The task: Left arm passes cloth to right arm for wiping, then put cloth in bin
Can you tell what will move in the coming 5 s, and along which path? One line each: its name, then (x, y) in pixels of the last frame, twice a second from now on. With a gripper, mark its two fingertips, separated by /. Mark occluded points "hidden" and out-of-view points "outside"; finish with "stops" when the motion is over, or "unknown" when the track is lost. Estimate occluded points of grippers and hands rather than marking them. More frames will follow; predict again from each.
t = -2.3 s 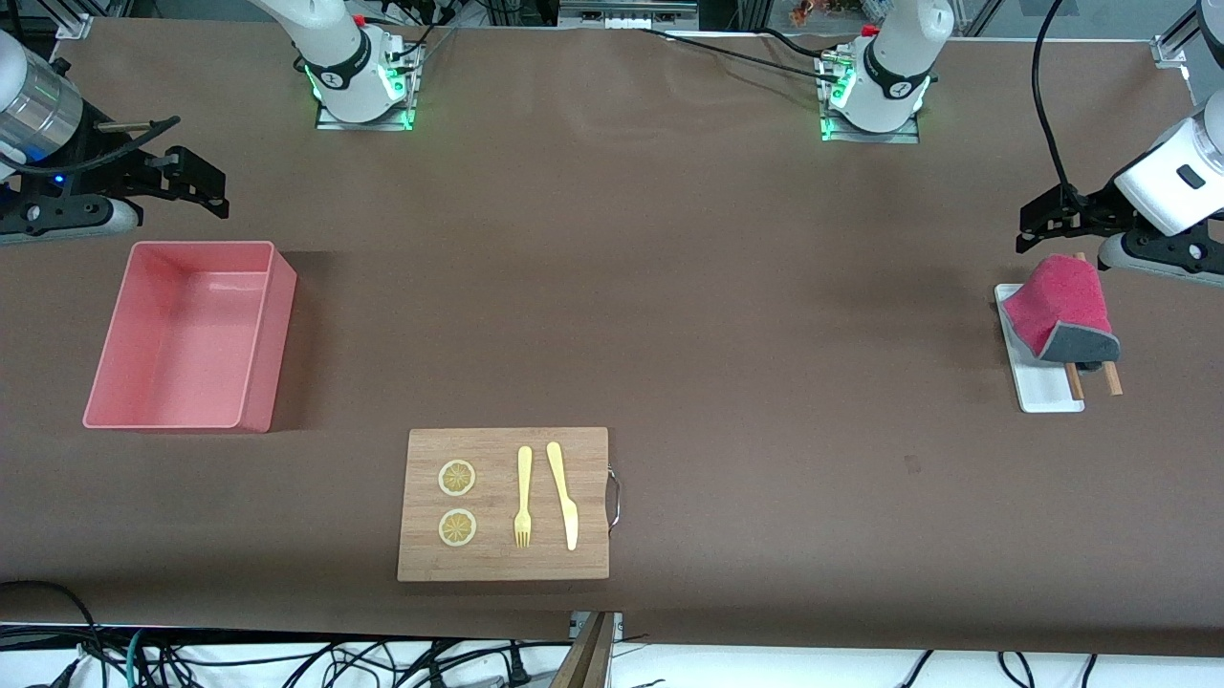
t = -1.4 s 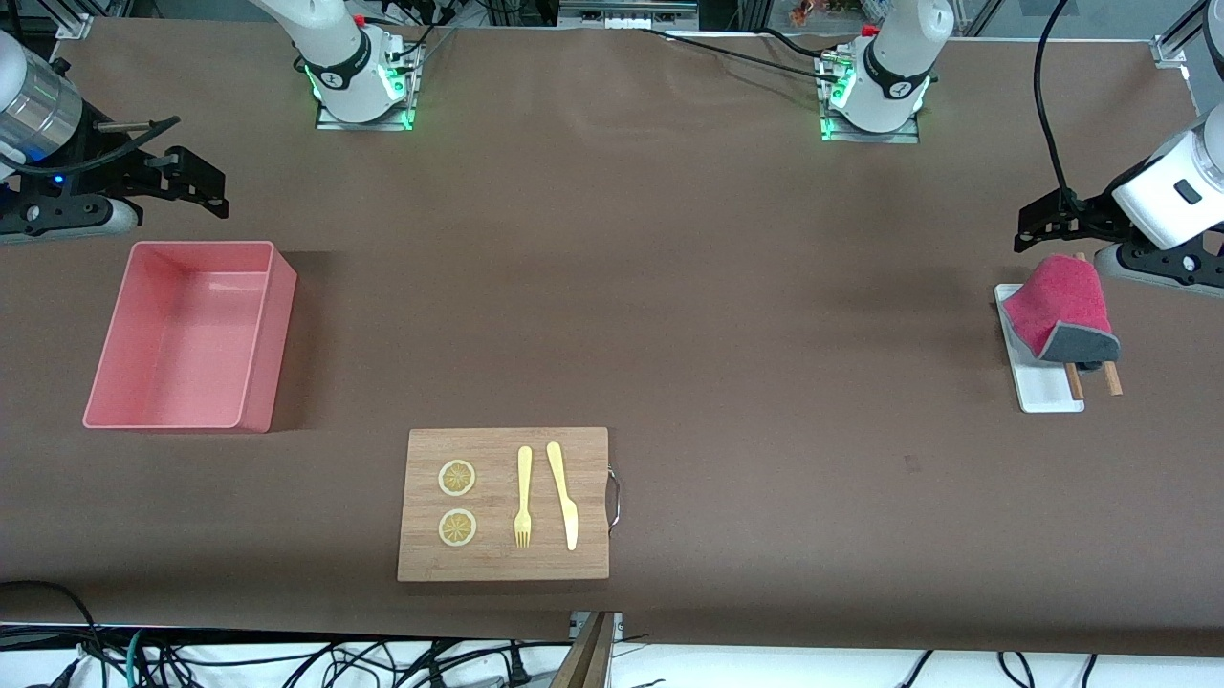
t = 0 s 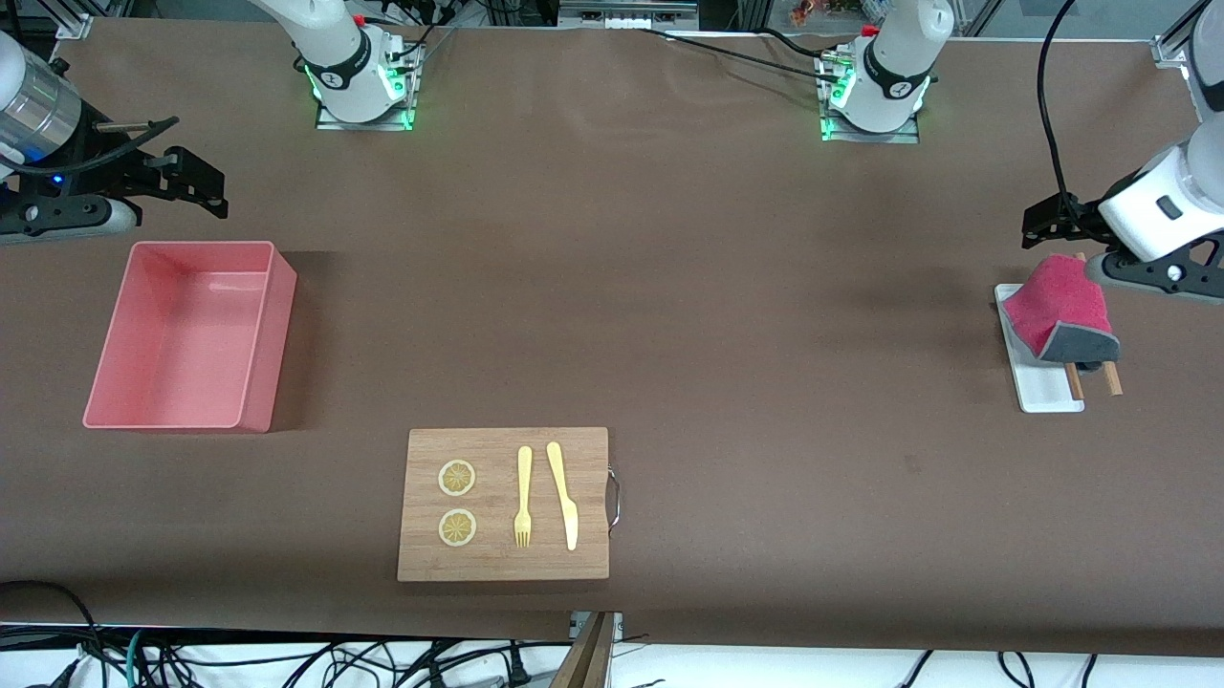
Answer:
pink cloth: (1063, 310) (1063, 310) hidden (1063, 310) (1063, 310) (1063, 310) (1057, 311) (1055, 313) (921, 328) (841, 324) (702, 301)
robot's left gripper: (1032, 241)/(1110, 255) (1017, 301)/(1086, 322) (1020, 318)/(1081, 345) (1028, 326)/(1084, 351) (1037, 333)/(1076, 351) (1048, 339)/(1085, 356) (1068, 349)/(1069, 350) (1059, 332)/(1061, 333) (980, 295)/(981, 295) (845, 262)/(846, 263) (738, 243)/(738, 243)
robot's right gripper: (143, 219)/(221, 212) (142, 219)/(221, 212) (142, 219)/(221, 212) (142, 219)/(221, 212) (142, 219)/(221, 212) (142, 219)/(221, 212) (142, 219)/(221, 212) (143, 223)/(222, 216) (167, 242)/(242, 235) (262, 231)/(318, 194) (367, 247)/(382, 183)

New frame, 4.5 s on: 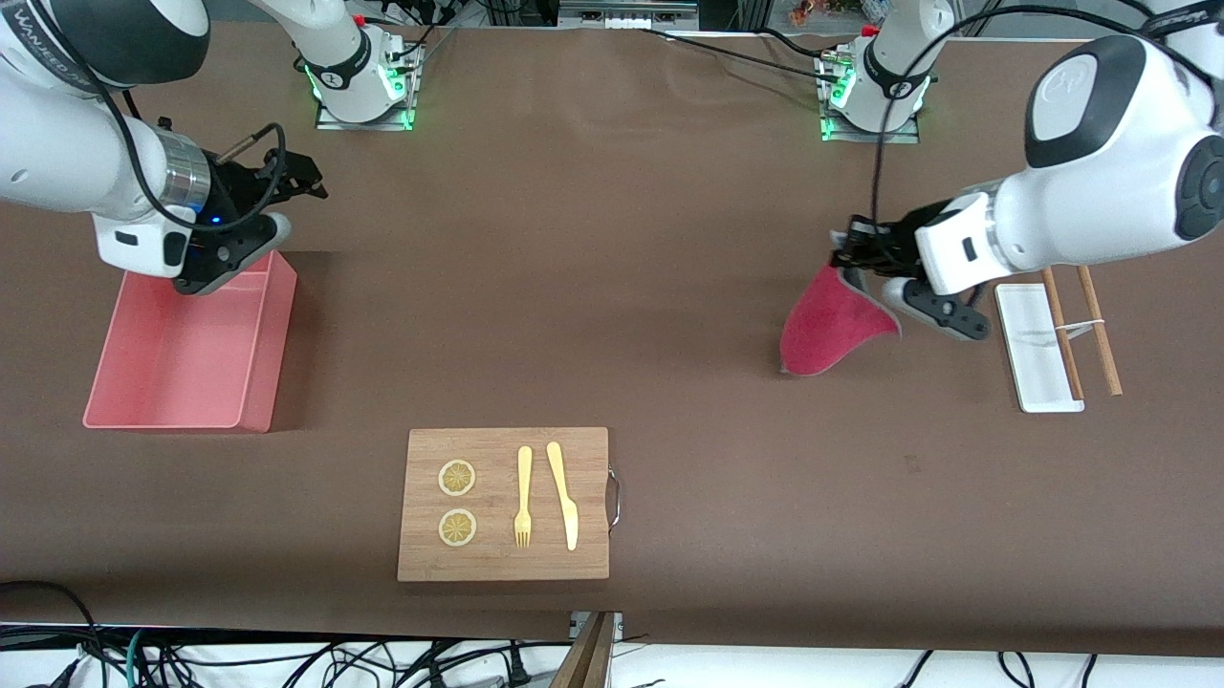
pink cloth: (836, 323) (691, 299) (609, 256) (575, 246) (549, 238) (549, 237) (534, 264) (512, 283) (465, 282) (403, 281) (365, 281)
robot's left gripper: (831, 258)/(832, 258) (729, 241)/(729, 241) (596, 184)/(597, 185) (513, 165)/(514, 165) (517, 170)/(518, 171) (517, 171)/(518, 171) (516, 170)/(528, 181) (579, 190)/(615, 225) (753, 253)/(805, 282) (892, 275)/(963, 295) (1011, 265)/(1095, 271)
robot's right gripper: (270, 231)/(323, 191) (374, 248)/(387, 184) (465, 279)/(463, 214) (521, 276)/(519, 209) (535, 268)/(534, 213) (537, 248)/(537, 244) (527, 261)/(526, 259) (515, 267)/(515, 266) (459, 262)/(459, 260) (375, 262)/(376, 260) (296, 250)/(297, 249)

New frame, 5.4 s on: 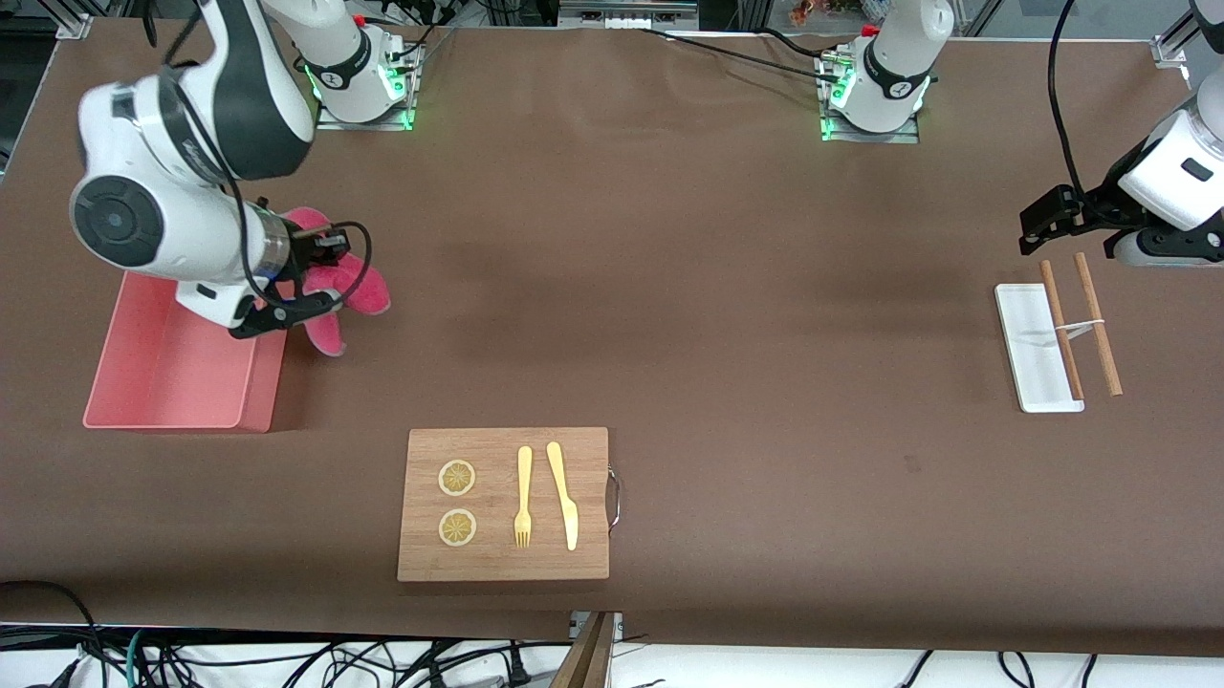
pink cloth: (331, 281) (360, 315) (394, 335) (462, 327) (491, 324) (464, 332) (399, 343) (313, 352) (229, 337) (195, 322) (223, 337)
robot's right gripper: (330, 262)/(331, 261) (359, 302)/(360, 302) (380, 327)/(381, 327) (472, 312)/(473, 312) (552, 293)/(554, 294) (475, 324)/(476, 324) (387, 342)/(388, 342) (296, 353)/(297, 353) (206, 319)/(207, 319) (150, 288)/(154, 287) (112, 290)/(160, 280)

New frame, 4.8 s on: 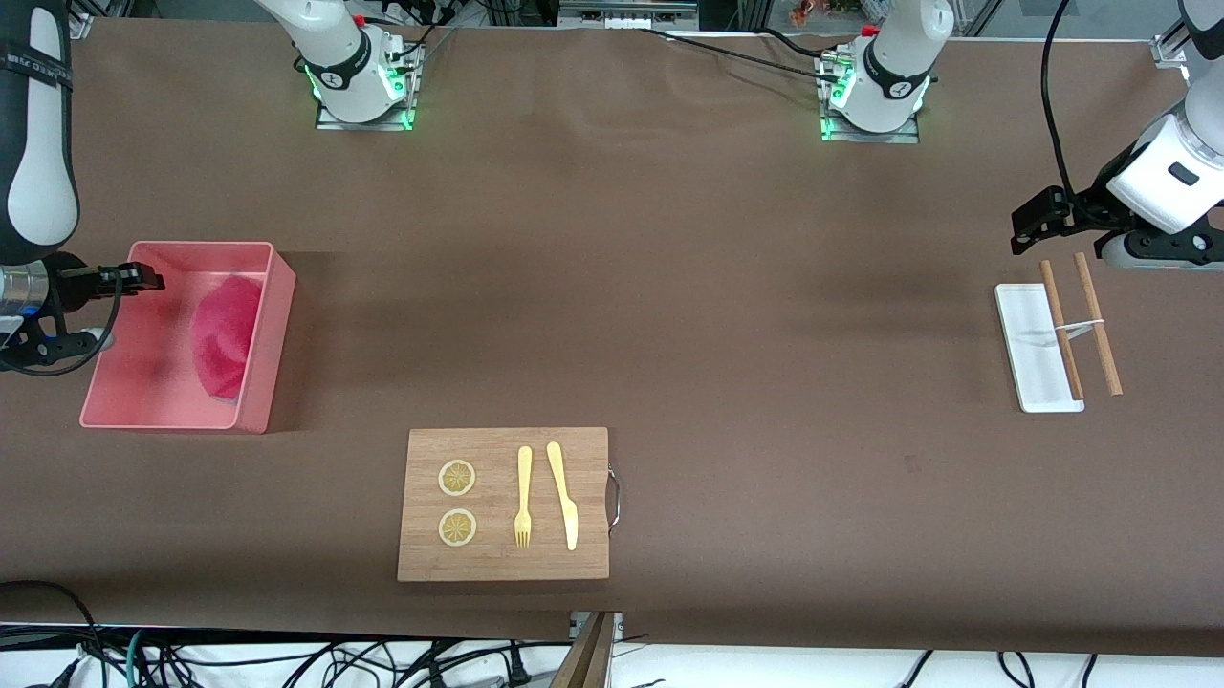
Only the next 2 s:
robot's right gripper: (134, 288)/(160, 283) (87, 282)/(153, 266) (35, 182)/(116, 162) (76, 171)/(153, 154) (142, 210)/(215, 198)

